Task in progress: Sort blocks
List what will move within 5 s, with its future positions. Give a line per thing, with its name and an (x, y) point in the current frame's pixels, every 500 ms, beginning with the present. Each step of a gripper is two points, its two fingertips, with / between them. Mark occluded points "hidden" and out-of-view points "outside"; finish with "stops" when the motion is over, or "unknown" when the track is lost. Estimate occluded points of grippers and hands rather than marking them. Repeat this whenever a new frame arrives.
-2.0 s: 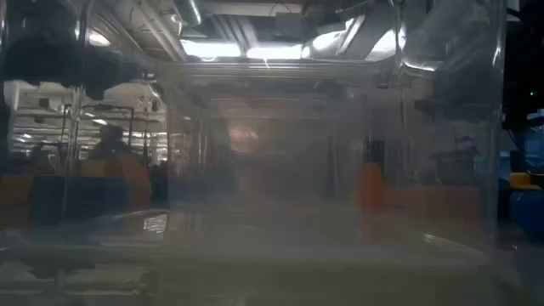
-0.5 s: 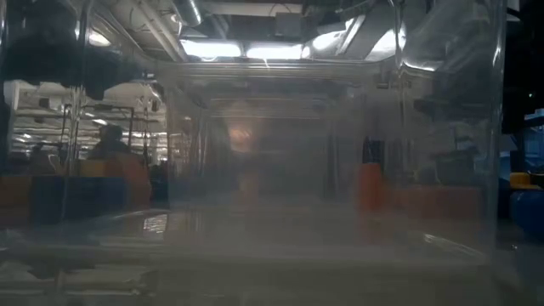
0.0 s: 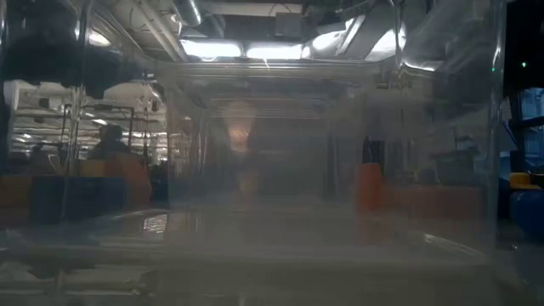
robot's right gripper: (417, 51)/(417, 53) (419, 0)/(422, 3) (388, 26)/(389, 27) (406, 67)/(399, 69) (436, 125)/(424, 127) (438, 160)/(427, 159) (429, 172)/(420, 171) (422, 181)/(414, 180) (427, 182)/(420, 180) (426, 176)/(421, 176) (423, 127)/(416, 128)

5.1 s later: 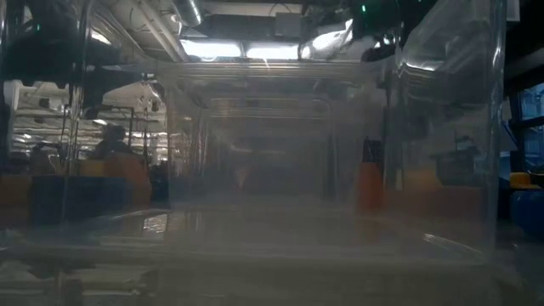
robot's left gripper: (140, 77)/(138, 64) (141, 77)/(138, 64) (141, 77)/(138, 63) (134, 64)/(128, 46) (122, 57)/(116, 37) (92, 124)/(92, 110) (96, 153)/(95, 144) (105, 163)/(100, 157) (114, 173)/(109, 169) (117, 178)/(112, 174) (123, 164)/(118, 158)
robot's right gripper: (415, 113)/(408, 115) (320, 71)/(319, 71) (299, 105)/(299, 102) (300, 106)/(299, 102) (291, 65)/(290, 63) (308, 53)/(304, 52) (308, 50)/(304, 49) (308, 51)/(304, 49) (313, 54)/(308, 52) (319, 58)/(314, 55) (319, 58)/(314, 55)

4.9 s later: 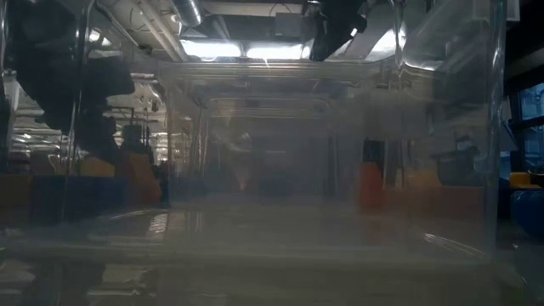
orange block: (141, 179) (144, 179) (150, 178) (148, 166) (139, 83) (198, 31) (216, 83) (322, 194) stops
rounded yellow block: (418, 184) (418, 184) (418, 184) (418, 184) (418, 184) (418, 184) (418, 184) (418, 184) (419, 183) (418, 172) (400, 122)
robot's left gripper: (123, 163)/(118, 157) (129, 164)/(125, 159) (134, 166)/(134, 165) (126, 149)/(126, 149) (122, 63)/(122, 63) (185, 22)/(185, 22) (208, 31)/(208, 27) (213, 37)/(214, 24) (213, 36)/(213, 23) (204, 16)/(204, 1) (174, 40)/(175, 28)
robot's right gripper: (319, 58)/(314, 55) (318, 57)/(313, 54) (318, 57)/(313, 54) (319, 58)/(314, 55) (352, 62)/(344, 62) (392, 87)/(381, 88) (430, 127)/(417, 130) (432, 158)/(420, 158) (432, 181)/(421, 178) (434, 173)/(434, 173) (405, 119)/(404, 119)

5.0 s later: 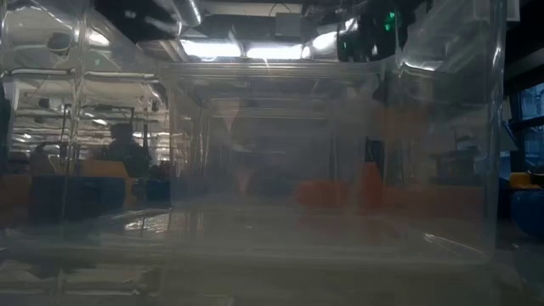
rounded yellow block: (400, 122) (343, 25) hidden hidden hidden (310, 1) (304, 119) (312, 182) (319, 192) stops
yellow block: (104, 178) (104, 178) (104, 178) (104, 178) (104, 178) (104, 178) (104, 178) (108, 150) hidden hidden hidden
robot's left gripper: (174, 40)/(175, 28) (146, 92)/(151, 86) (121, 115)/(127, 113) (116, 142)/(122, 144) (111, 157)/(116, 160) (105, 165)/(111, 169) (103, 175)/(105, 177) (105, 156)/(105, 157) (142, 66)/(142, 65) outside outside
robot's right gripper: (405, 119)/(404, 119) (342, 34)/(341, 35) outside outside outside outside outside outside outside outside (370, 31)/(368, 33)

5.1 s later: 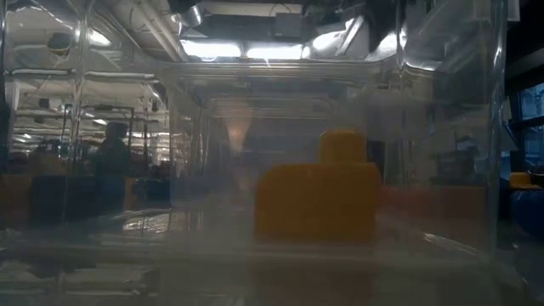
rounded yellow block: (319, 192) (319, 192) (324, 192) (345, 192) stops
yellow block: hidden hidden (199, 36) (155, 171) (166, 175) (176, 178) (180, 179) stops
orange block: (371, 187) (371, 187) (371, 187) hidden hidden hidden hidden (369, 112) (340, 26) (310, 13) (282, 55)
robot's left gripper: outside outside outside outside outside outside outside outside (146, 46)/(147, 31) (44, 52)/(54, 35) outside
robot's right gripper: (378, 50)/(375, 51) (422, 108)/(412, 112) (399, 146)/(389, 148) (393, 171)/(383, 170) (394, 172)/(384, 171) (386, 187)/(378, 185) (403, 183)/(401, 183) (396, 104)/(395, 104) (342, 3)/(341, 3) outside (298, 48)/(296, 49)

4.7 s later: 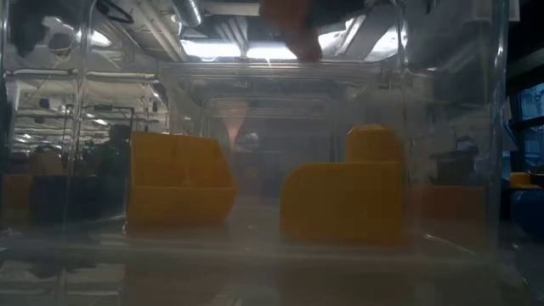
orange block: (292, 24) (276, 75) (260, 127) (244, 178) stops
blue block: hidden hidden hidden hidden hidden hidden (7, 102) (110, 26) (201, 28) hidden hidden
robot's left gripper: (14, 53)/(23, 37) outside outside outside outside outside outside outside (226, 9)/(227, 7) (252, 74)/(253, 72) (258, 84)/(259, 83)
robot's right gripper: (304, 22)/(302, 23) (298, 49)/(295, 50) (305, 42)/(292, 45) outside outside outside (384, 0)/(371, 2) (413, 23)/(402, 26) (426, 81)/(411, 84) (412, 121)/(398, 121) (394, 129)/(384, 125)

